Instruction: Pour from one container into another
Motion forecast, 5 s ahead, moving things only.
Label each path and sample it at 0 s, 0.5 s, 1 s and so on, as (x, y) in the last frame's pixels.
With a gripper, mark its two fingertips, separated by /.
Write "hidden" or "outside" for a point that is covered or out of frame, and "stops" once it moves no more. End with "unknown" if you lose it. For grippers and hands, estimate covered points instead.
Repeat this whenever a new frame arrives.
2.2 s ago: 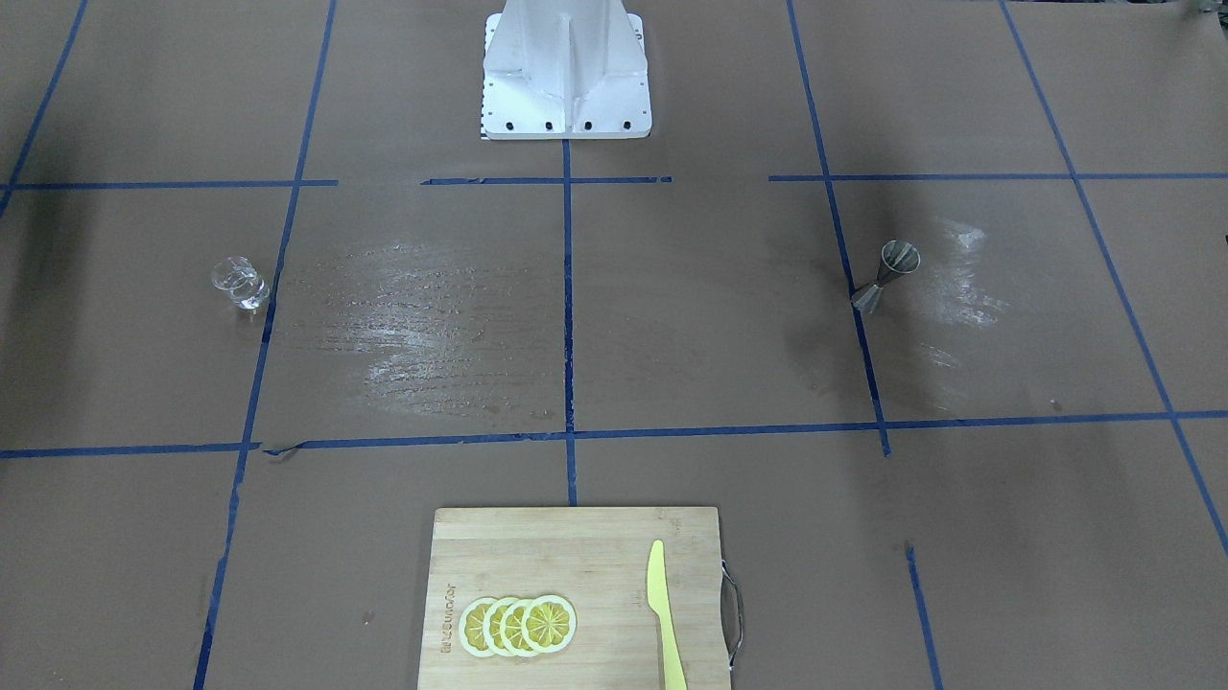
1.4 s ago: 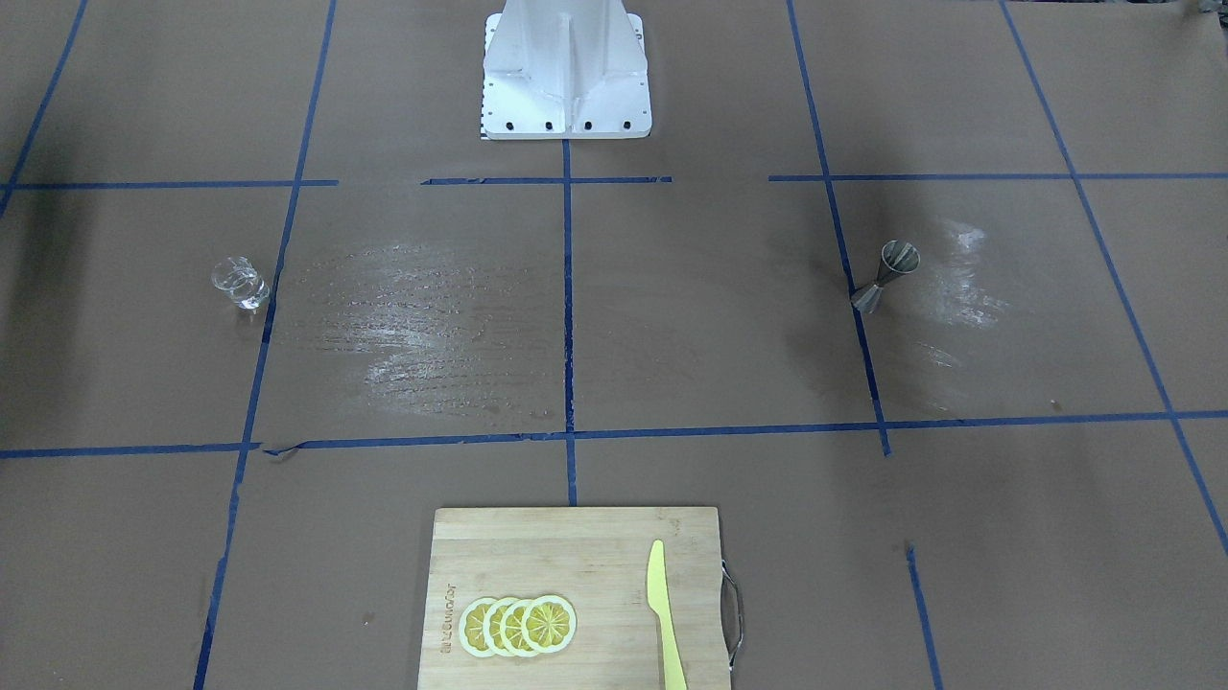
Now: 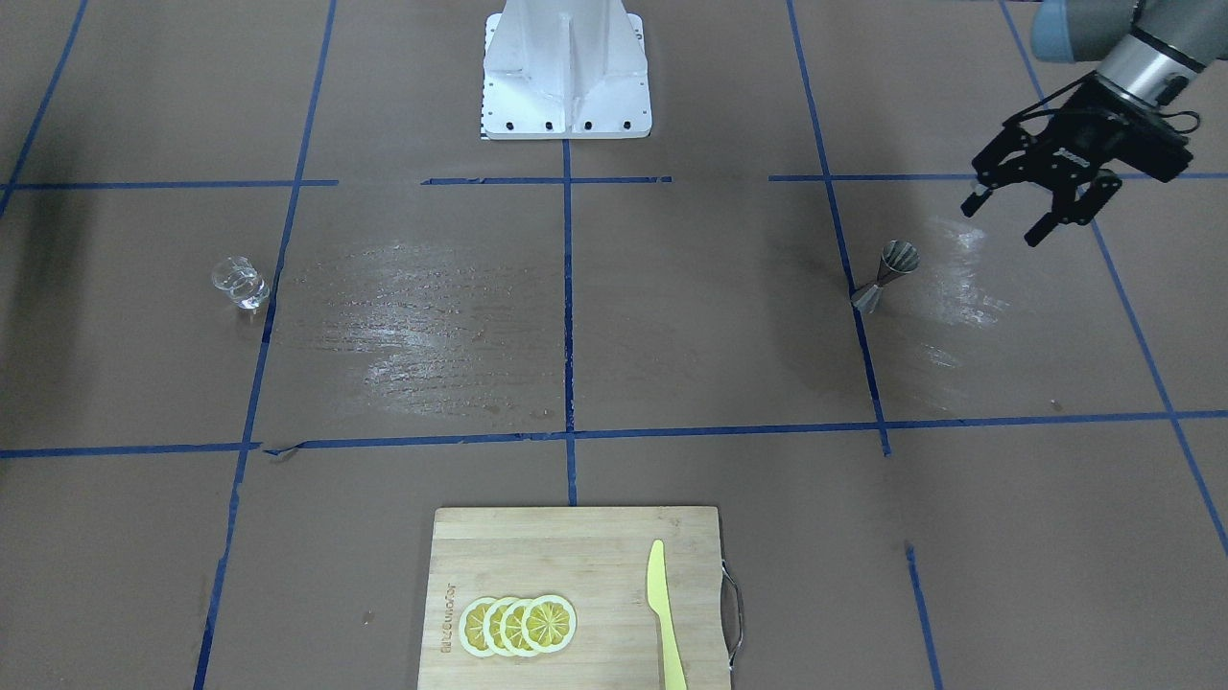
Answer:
robot's left gripper: (1029, 244)/(969, 216) (949, 238)/(888, 222) (934, 231)/(872, 220) (944, 231)/(879, 225) (933, 242)/(870, 237) (928, 258)/(865, 256) (915, 272)/(853, 272) (897, 282)/(835, 281) (910, 289)/(848, 289) (909, 293)/(854, 294) (904, 297)/(858, 298)

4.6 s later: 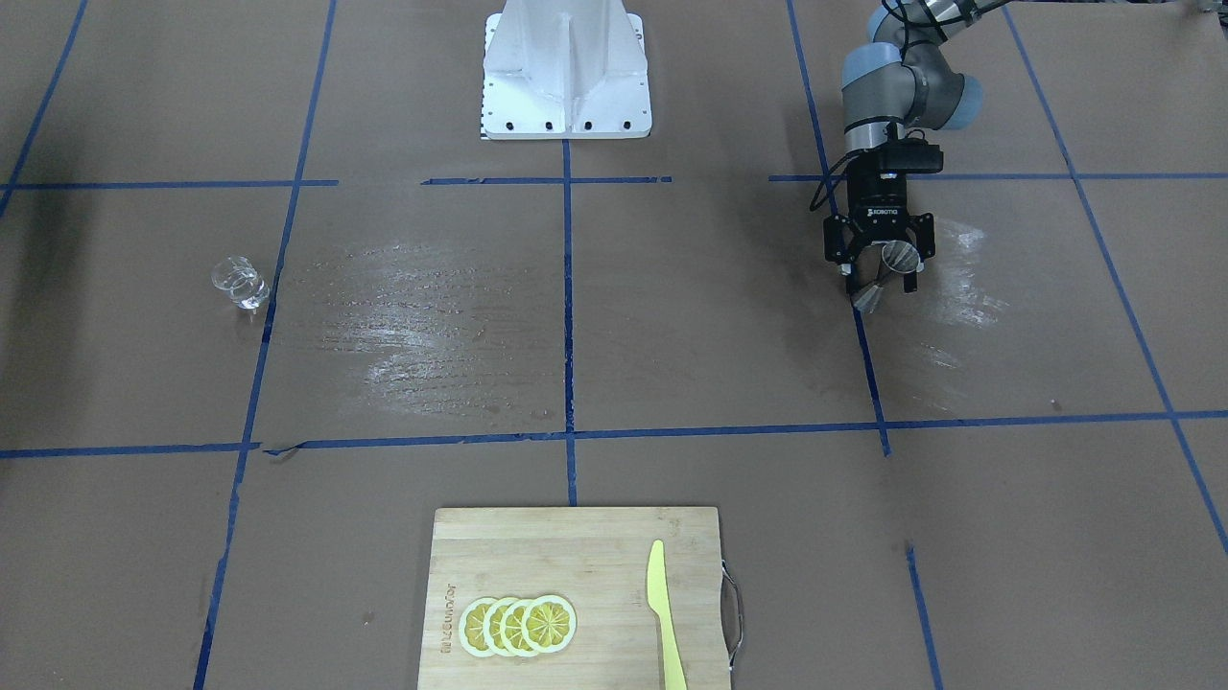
steel double-cone jigger: (885, 276) (885, 276) (885, 276) (885, 275) (881, 271) (836, 262) (790, 254) (744, 245) (695, 245) (647, 245) (621, 247)
robot's left gripper: (909, 294)/(855, 295) (904, 297)/(857, 298) (899, 299)/(860, 299) (888, 301)/(874, 301) (888, 298)/(874, 297) (872, 293)/(857, 293) (813, 280)/(798, 278) (741, 275)/(725, 273) (681, 264)/(665, 261) (644, 276)/(628, 271) (612, 284)/(598, 278)
robot's right gripper: outside outside outside outside outside outside outside outside (113, 283)/(49, 312) (167, 260)/(104, 292) (200, 236)/(140, 272)

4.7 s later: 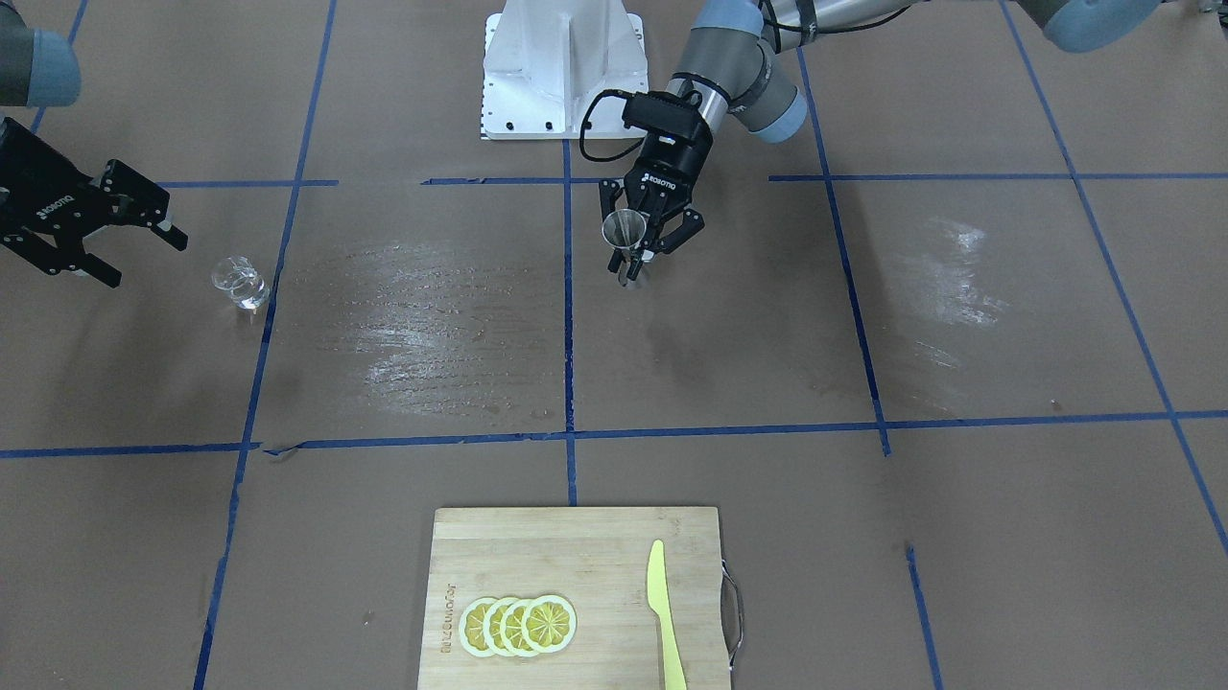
steel double-cone jigger: (626, 245) (618, 248) (610, 251) (601, 247) (593, 242) (585, 236) stops
robot's left gripper: (628, 280)/(614, 274) (608, 286)/(594, 280) (605, 285)/(591, 278) (598, 281)/(584, 274) (589, 276)/(575, 268) (581, 270)/(567, 262) stops
robot's right gripper: (183, 247)/(121, 281) (213, 230)/(152, 267) (230, 229)/(169, 265) (244, 234)/(177, 259) (270, 245)/(200, 260) (263, 246)/(191, 253) (263, 246)/(190, 250) (264, 272)/(193, 272) (267, 281)/(196, 281) (278, 292)/(209, 291) (273, 296)/(211, 295)

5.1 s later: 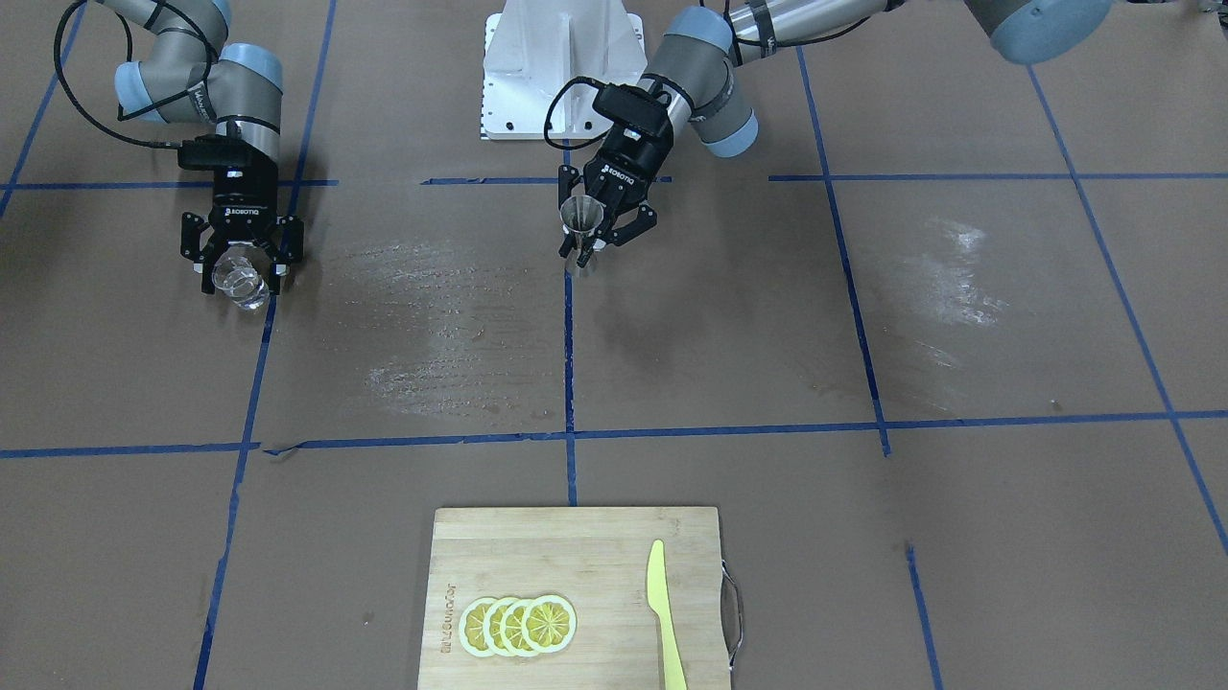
small clear glass cup: (242, 286) (242, 283) (243, 280) (260, 271) (336, 240) (411, 210) (477, 185) (496, 189) (516, 192) (521, 187) (520, 176)
robot's right gripper: (272, 297)/(211, 296) (267, 300)/(212, 299) (260, 301)/(223, 301) (277, 284)/(238, 285) (360, 245)/(319, 249) (468, 210)/(426, 218) (505, 202)/(462, 209) (522, 214)/(478, 217) (542, 216)/(498, 217) (539, 210)/(497, 208) (537, 202)/(497, 199)

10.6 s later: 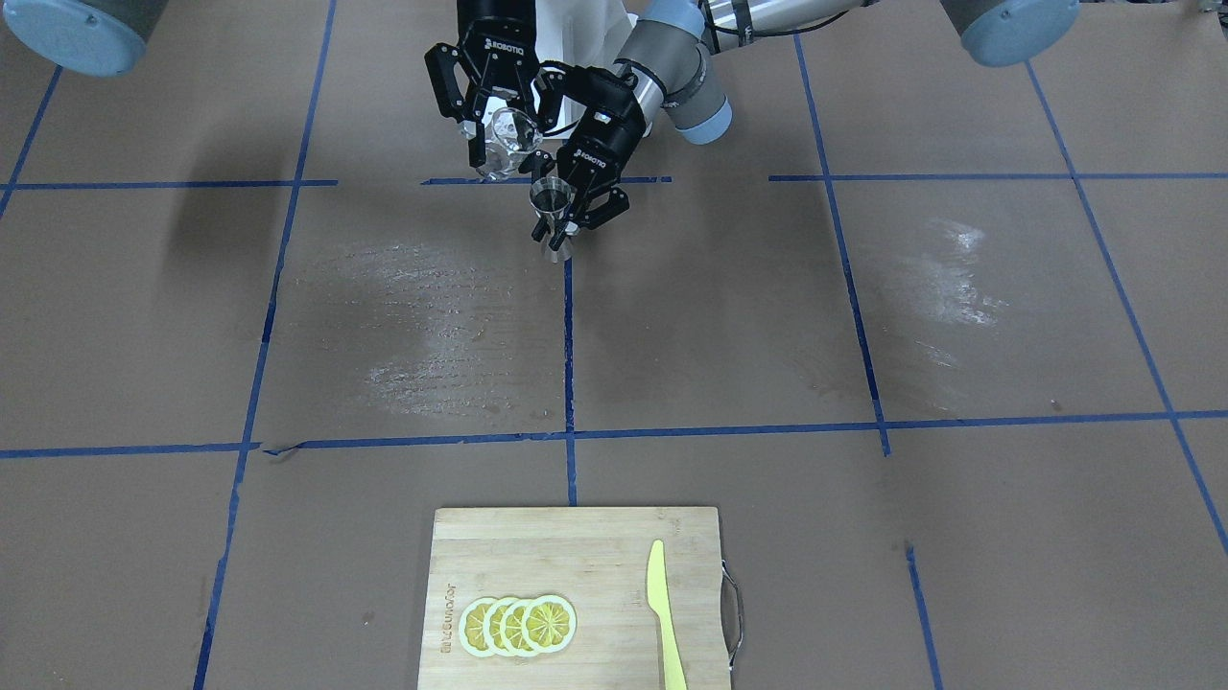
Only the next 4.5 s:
steel double-cone jigger: (555, 213) (610, 211) (712, 220) (814, 229) (908, 244) (974, 258) (979, 261) (983, 264) (975, 266) (967, 266)
small clear glass cup: (505, 144) (456, 156) (402, 183) (348, 210) (328, 223) stops
robot's left gripper: (553, 248)/(539, 241) (604, 248)/(589, 241) (722, 264)/(707, 258) (848, 264)/(833, 258) (928, 280)/(914, 276) (975, 286)/(960, 283) (982, 290)/(967, 287) (981, 292)/(967, 289) (971, 292)/(957, 289) (962, 294)/(948, 291)
robot's right gripper: (519, 166)/(473, 164) (471, 182)/(423, 187) (400, 217)/(353, 221) (356, 245)/(307, 247) (351, 253)/(303, 254) (351, 254)/(303, 255) (354, 253)/(306, 254) stops

